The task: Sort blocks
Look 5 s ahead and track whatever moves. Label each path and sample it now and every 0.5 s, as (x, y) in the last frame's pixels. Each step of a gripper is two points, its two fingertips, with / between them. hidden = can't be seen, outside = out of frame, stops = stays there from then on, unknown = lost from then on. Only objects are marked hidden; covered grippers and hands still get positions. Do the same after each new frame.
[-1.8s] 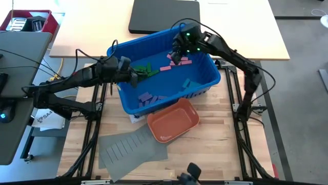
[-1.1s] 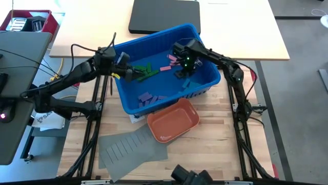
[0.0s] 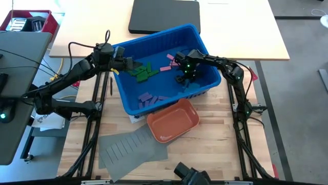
teal block: (186, 83) (184, 83) (180, 84) (180, 84) (179, 79) (177, 74) (176, 69) (180, 84) (182, 106) (184, 124) (181, 124)
teal block: (195, 85) (192, 84) (188, 83) stops
green block: (138, 67) (146, 89) stops
robot's left gripper: (140, 64)/(143, 63) (141, 66)/(143, 67) (140, 65)/(141, 67) (139, 65)/(141, 67) (139, 65)/(141, 66) (139, 65)/(141, 66) (139, 65)/(141, 67) (139, 64)/(141, 67) (138, 68)/(140, 71) stops
robot's right gripper: (182, 86)/(189, 83) (180, 84)/(187, 82) (176, 85)/(182, 82) (174, 84)/(180, 80) (173, 85)/(179, 81) (175, 84)/(177, 83) (170, 65)/(172, 64) (171, 94)/(172, 93) (178, 119)/(178, 118) (179, 120)/(180, 119) (182, 122)/(184, 120)

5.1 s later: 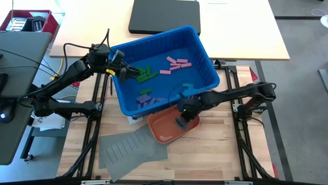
teal block: (188, 85) (188, 85) (188, 85) (188, 85) (187, 86) (186, 85) (178, 72) (169, 84) (175, 111) (178, 121) (183, 122)
robot's right gripper: (182, 121)/(184, 119) (175, 82)/(177, 81) (172, 63)/(174, 61) (181, 85)/(183, 78) (184, 89)/(186, 82) (185, 87)/(186, 85) (174, 65)/(175, 63) (167, 77)/(169, 75) (175, 120)/(176, 118) (177, 121)/(180, 119) (178, 121)/(181, 119)

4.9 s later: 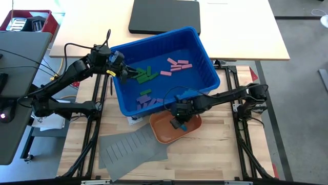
teal block: (182, 122) (187, 122) stops
robot's right gripper: (177, 121)/(179, 120) (182, 124)/(184, 122) (183, 124)/(187, 121) (177, 121)/(180, 118) (172, 69)/(176, 67) (178, 85)/(184, 81) (187, 93)/(192, 89) (189, 97)/(191, 94) (188, 90)/(188, 90) (186, 77)/(186, 77) (185, 86)/(188, 85)

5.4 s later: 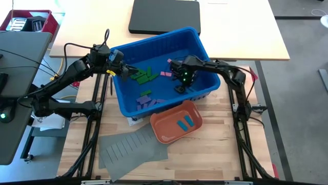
teal block: (188, 90) (188, 91) (179, 89) (171, 86) (165, 88) (168, 109) (171, 125) (175, 126) (178, 127) stops
robot's right gripper: (182, 93)/(188, 87) (182, 95)/(187, 89) (182, 92)/(184, 90) (174, 71)/(176, 69) (159, 91)/(160, 88) (177, 119)/(178, 117) (166, 124)/(168, 122) (169, 131)/(171, 129) (175, 129)/(177, 127) (177, 128)/(181, 125) (176, 118)/(178, 116)

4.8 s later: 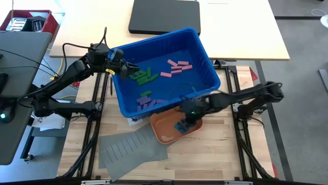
teal block: (194, 90) (194, 90) (194, 90) (194, 90) (194, 90) (194, 90) (194, 90) (194, 90) (188, 82) (182, 92) (178, 116)
robot's right gripper: (178, 128)/(182, 126) (167, 86)/(169, 84) (172, 78)/(177, 75) (185, 87)/(192, 81) (186, 89)/(192, 83) (185, 88)/(191, 83) (194, 94)/(199, 90) (190, 96)/(194, 93) (185, 86)/(186, 85) (170, 83)/(171, 82) (179, 124)/(180, 122)

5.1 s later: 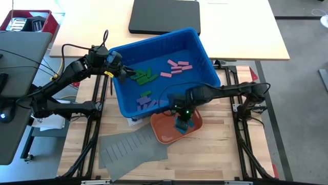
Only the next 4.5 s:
blue plastic bin: (164, 73) (164, 73) (164, 73) (164, 73) (164, 73) (163, 72) (162, 69) (162, 67) stops
teal block: (178, 121) (178, 128) (174, 132) stops
green block: (146, 94) (146, 94) (146, 94) (146, 94) (146, 94) (145, 91) (145, 87) (143, 83) (141, 78) (140, 75)
robot's right gripper: (180, 124)/(181, 122) (182, 128)/(183, 125) (177, 119)/(178, 115) (175, 100)/(175, 91) (180, 105)/(178, 95) (180, 94)/(179, 92) (177, 85)/(176, 82) (177, 85)/(176, 82) (174, 83)/(173, 80) (174, 85)/(173, 82)

